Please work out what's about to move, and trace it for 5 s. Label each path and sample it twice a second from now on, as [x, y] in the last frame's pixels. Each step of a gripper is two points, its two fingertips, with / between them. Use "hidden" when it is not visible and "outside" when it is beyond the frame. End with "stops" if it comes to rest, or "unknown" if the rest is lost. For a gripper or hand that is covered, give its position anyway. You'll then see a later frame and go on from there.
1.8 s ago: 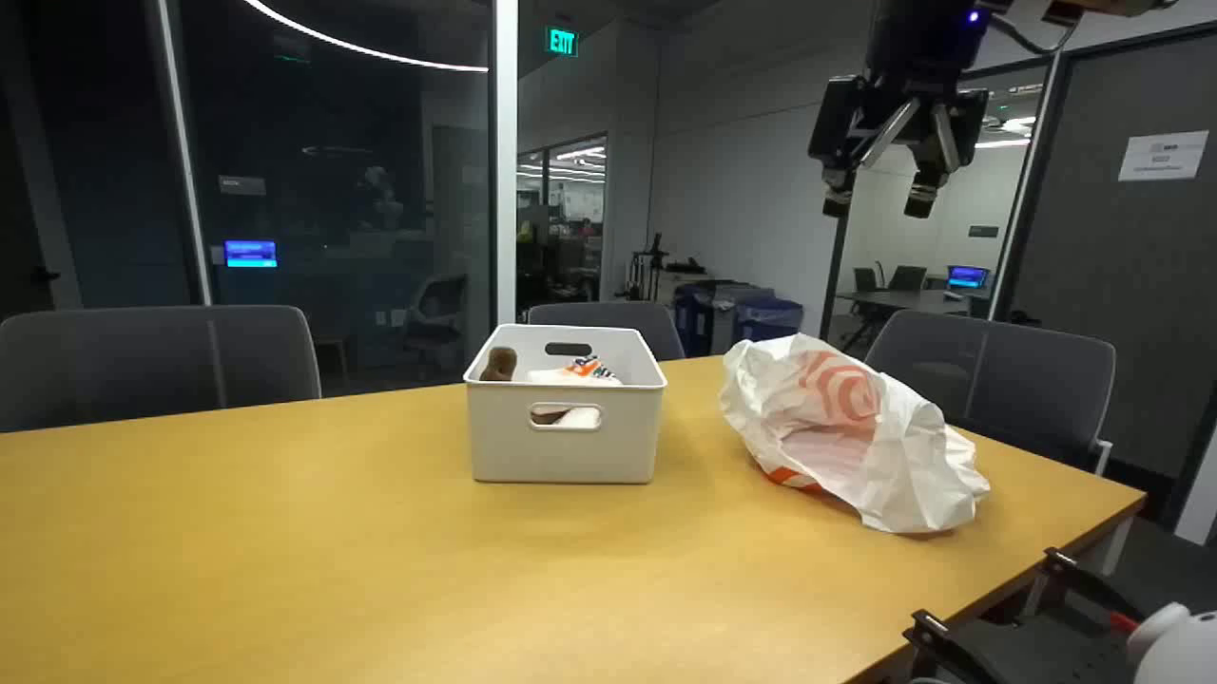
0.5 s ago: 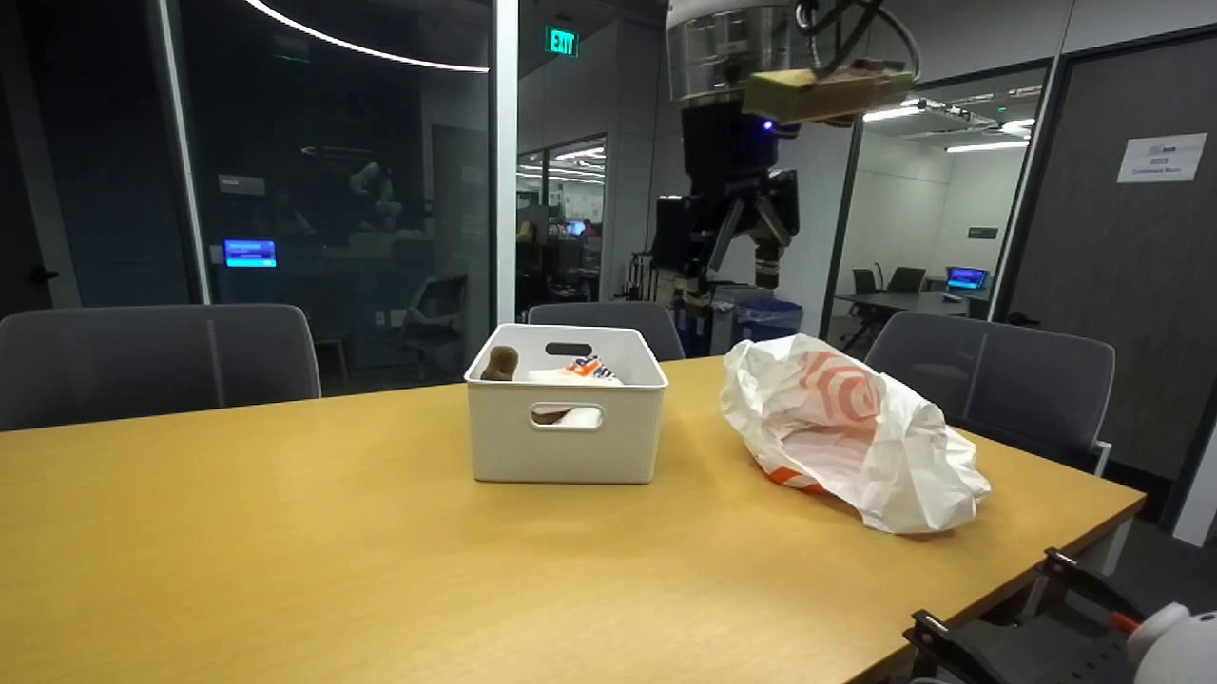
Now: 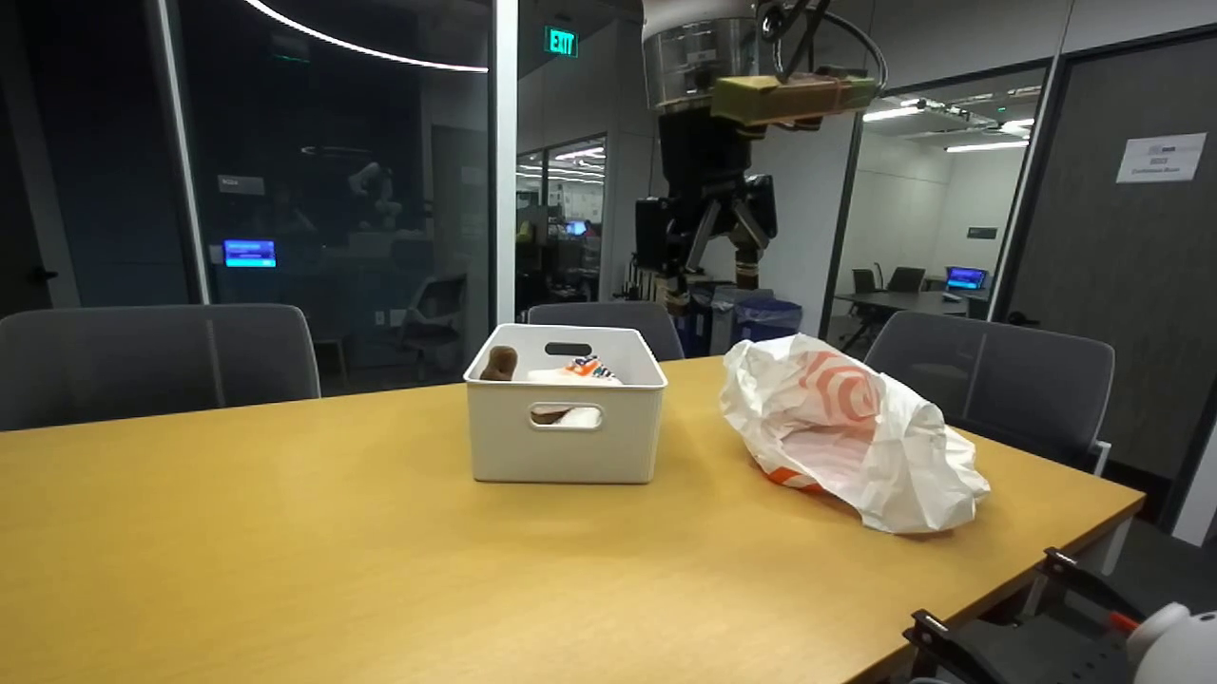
gripper: [745, 288]/[682, 313] [737, 287]/[679, 315] [682, 279]/[634, 302] [612, 277]/[569, 298] [603, 281]/[561, 302] [565, 285]/[530, 310] [528, 308]/[495, 324] [515, 341]/[485, 355] [511, 343]/[485, 356] [523, 348]/[499, 359] [526, 357]/[503, 369]

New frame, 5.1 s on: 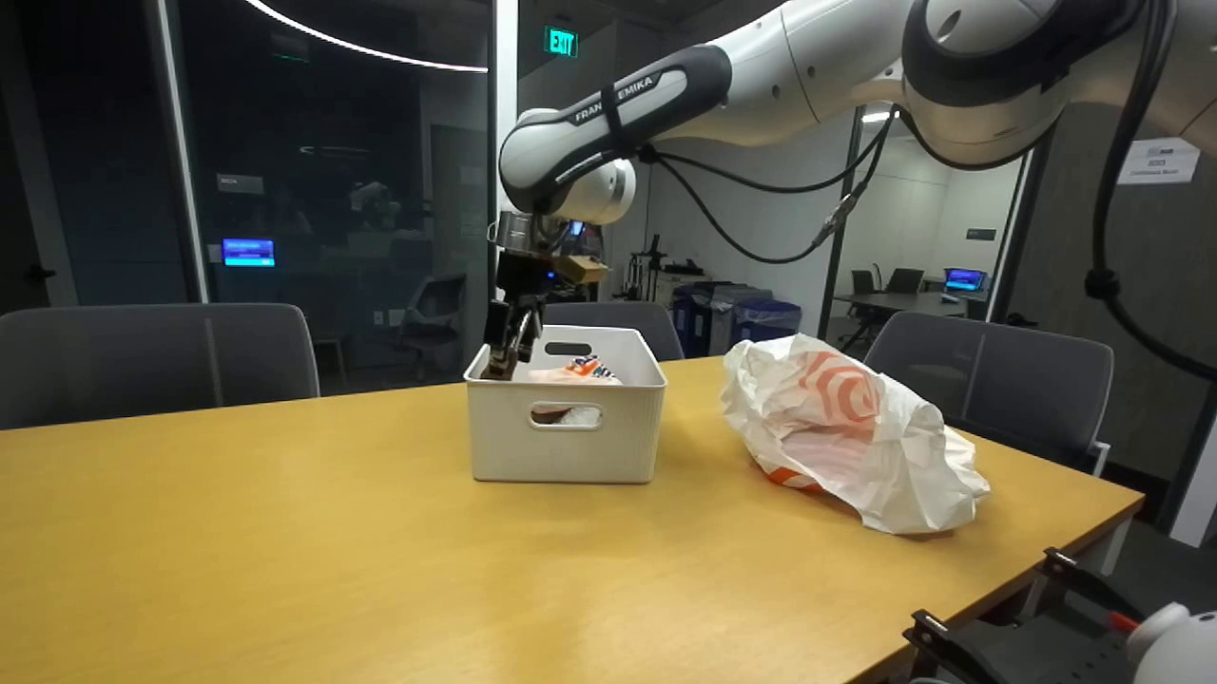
brown plush moose: [521, 393] [521, 393] [524, 351] [526, 305] [527, 262] [561, 253] [682, 287] [783, 319] [830, 344] [819, 362] [817, 389]
pink printed shirt: [576, 391] [576, 391] [574, 381] [571, 369] [570, 364] [576, 389] stops
gripper: [525, 361]/[501, 375] [510, 368]/[497, 375] [511, 362]/[507, 365] [513, 284]/[507, 286] [532, 201]/[525, 203] [553, 168]/[542, 169] [691, 218]/[681, 219] [790, 251]/[779, 252] [831, 277]/[821, 279] [810, 297]/[800, 298] [812, 331]/[803, 332]

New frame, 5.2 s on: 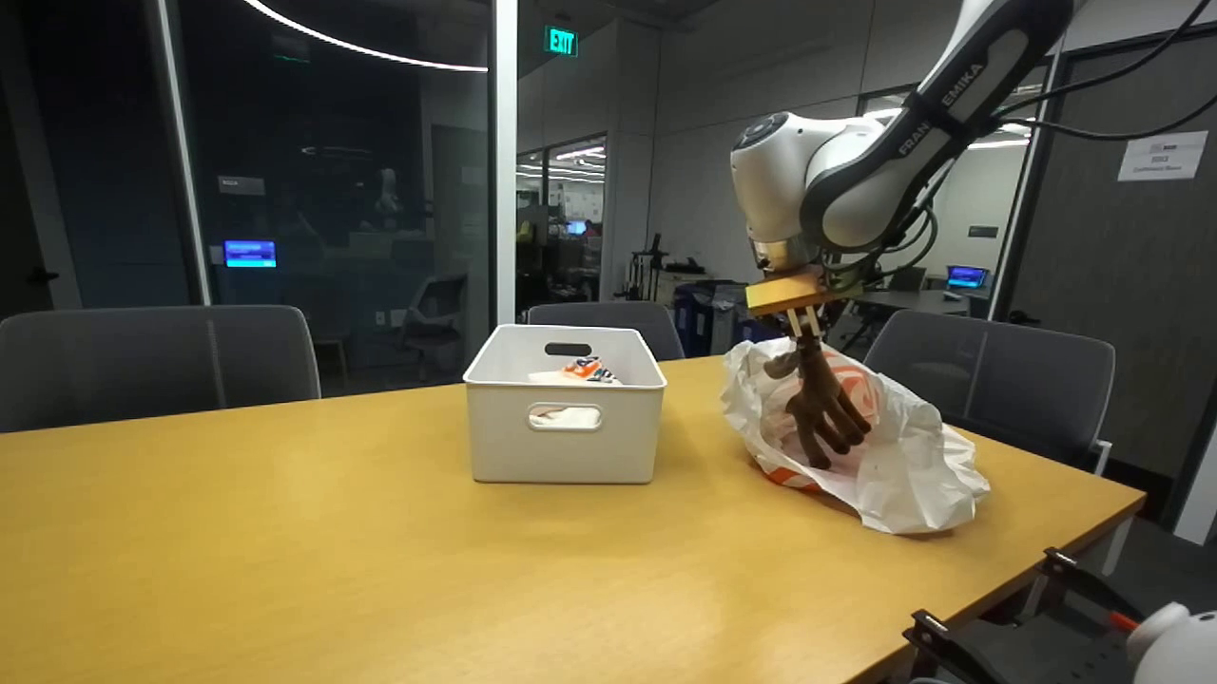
gripper: [814, 345]/[805, 347] [821, 371]/[812, 373] [833, 378]/[806, 385] [824, 354]/[770, 369] [753, 299]/[700, 319] [659, 254]/[611, 274] [657, 259]/[610, 280] [654, 270]/[613, 289] [635, 301]/[598, 317] [620, 337]/[587, 352] [613, 353]/[583, 368]

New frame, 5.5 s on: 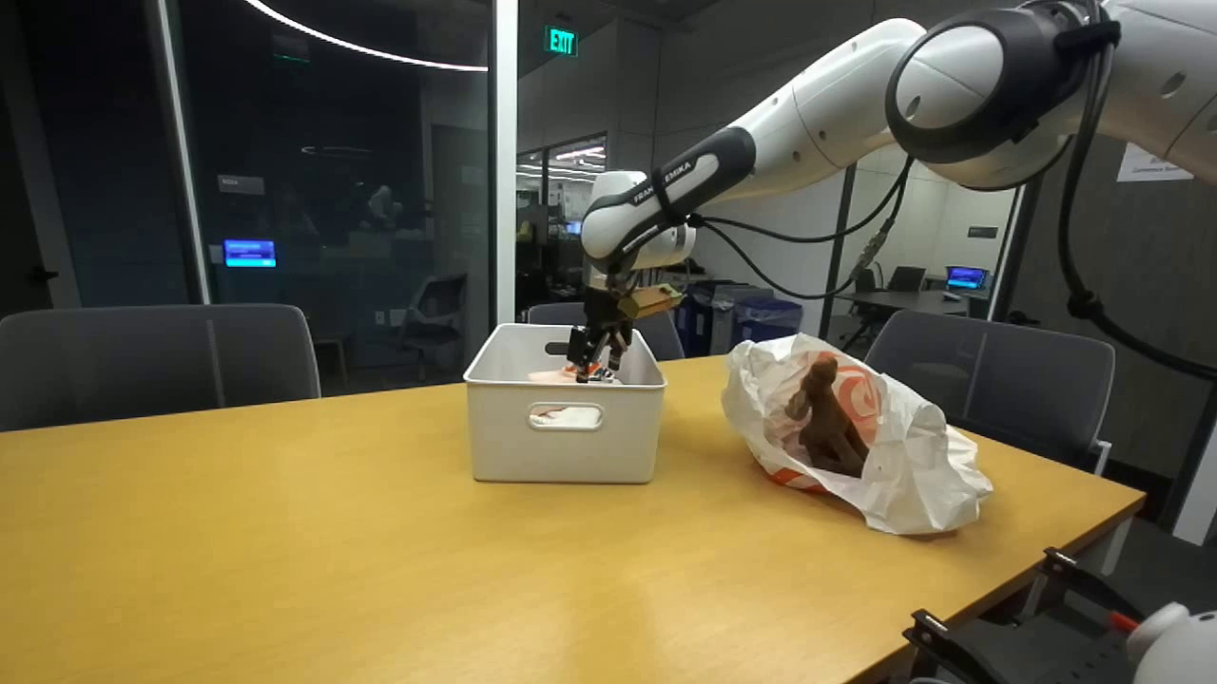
pink printed shirt: [576, 391] [576, 395] [576, 399] [576, 398] [569, 376] [560, 348] [563, 332] [583, 331] [614, 336] [648, 342] [665, 389]
gripper: [614, 370]/[585, 384] [615, 388]/[589, 399] [607, 406]/[592, 411] [596, 401]/[594, 401] [581, 350]/[578, 351] [568, 303]/[566, 303] [573, 275]/[570, 276] [601, 270]/[596, 271] [630, 262]/[624, 263] [693, 281]/[686, 282] [728, 348]/[721, 349]

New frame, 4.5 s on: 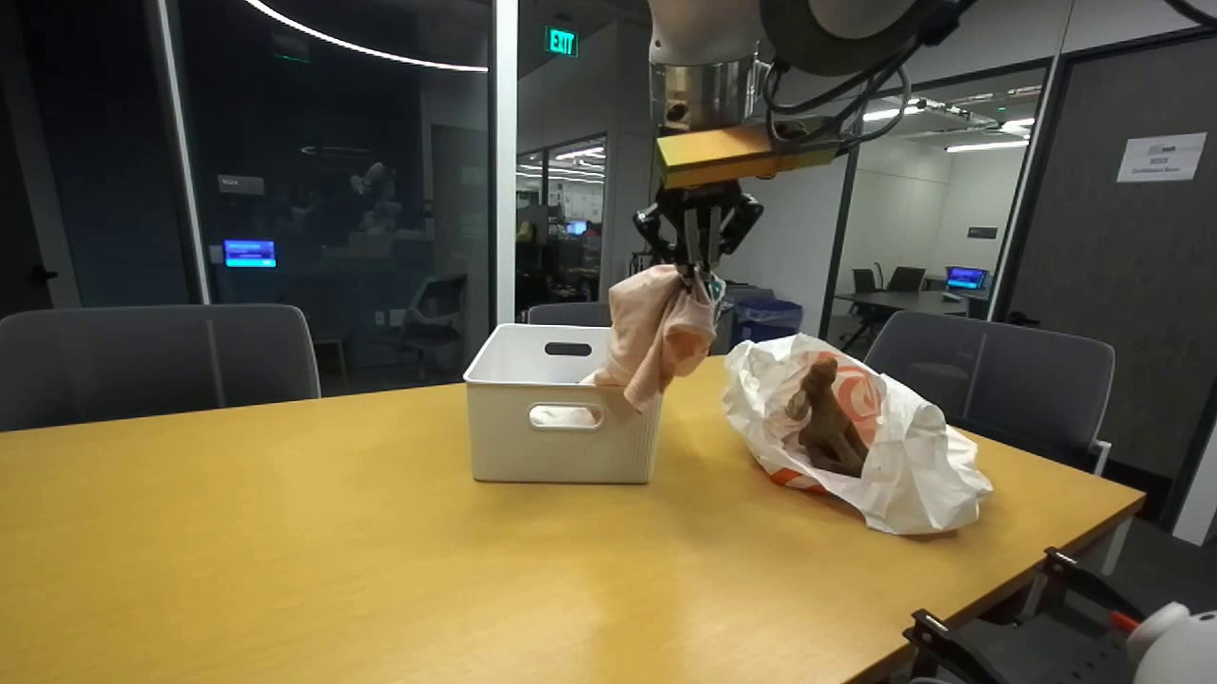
pink printed shirt: [650, 342] [666, 392] [660, 437] [650, 456] [650, 456] [650, 457] [649, 458] [643, 458] [638, 457] [640, 453] [649, 430]
gripper: [697, 285]/[690, 287] [728, 353]/[721, 354] [731, 407]/[709, 408] [731, 404]/[702, 406] [736, 410]/[678, 414] [711, 447]/[657, 451] [713, 473]/[661, 482] [698, 494]/[657, 501] [677, 496]/[666, 497] [670, 470]/[665, 471] [685, 394]/[680, 394]

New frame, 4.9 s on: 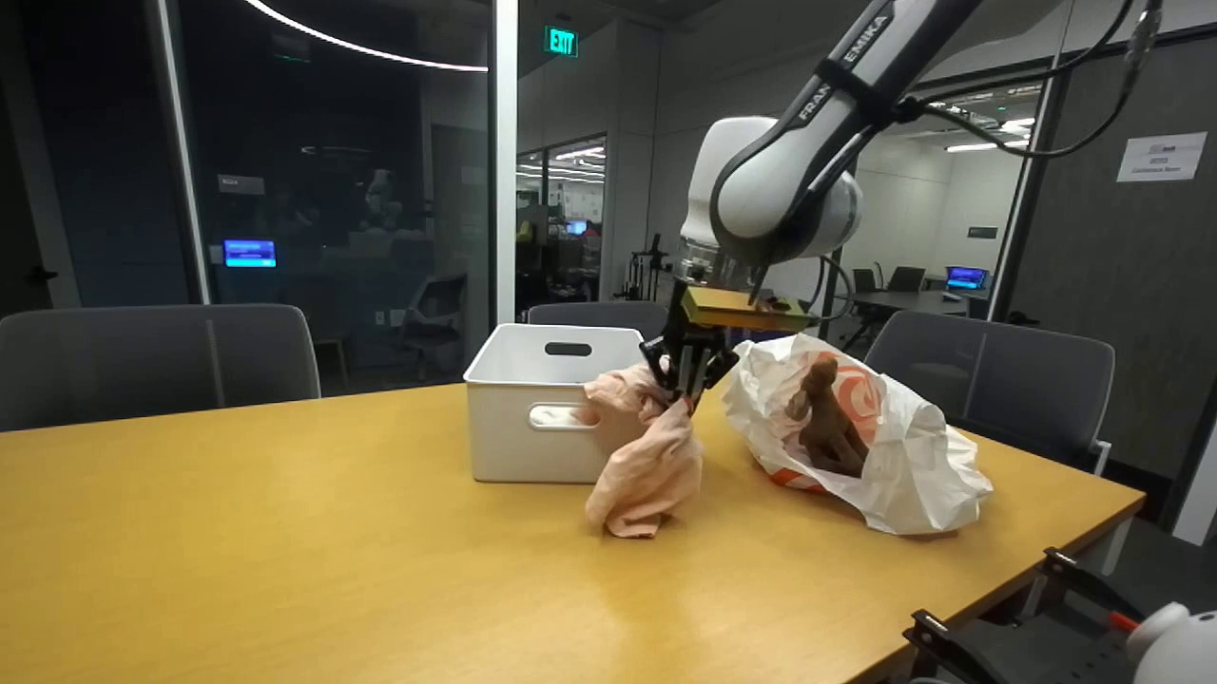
pink printed shirt: [643, 448] [666, 381] [712, 332] [797, 339] [840, 368] [818, 387] [792, 399] [795, 415] [808, 421] [813, 429] [814, 437]
gripper: [677, 416]/[672, 416] [701, 320]/[695, 319] [741, 254]/[735, 253] [830, 267]/[824, 267] [873, 294]/[867, 293] [844, 319]/[838, 319] [815, 318]/[810, 318] [810, 361]/[805, 360] [846, 369]/[841, 368] [850, 386]/[845, 385] [844, 405]/[840, 404]

